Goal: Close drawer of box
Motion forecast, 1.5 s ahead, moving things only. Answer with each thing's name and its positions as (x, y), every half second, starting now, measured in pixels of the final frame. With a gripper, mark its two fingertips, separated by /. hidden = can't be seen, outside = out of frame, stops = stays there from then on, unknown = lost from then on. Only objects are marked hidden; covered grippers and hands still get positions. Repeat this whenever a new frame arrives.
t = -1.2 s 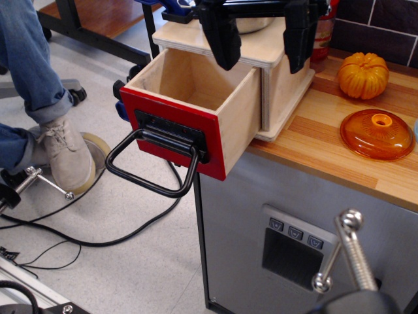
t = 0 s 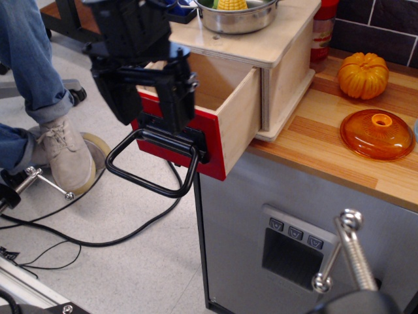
red-fronted wooden drawer: (195, 111) (195, 111) (203, 100) (226, 73)
black robot gripper: (127, 124)/(175, 133) (135, 134)/(180, 142) (142, 120)/(187, 129) (162, 88)/(206, 100)

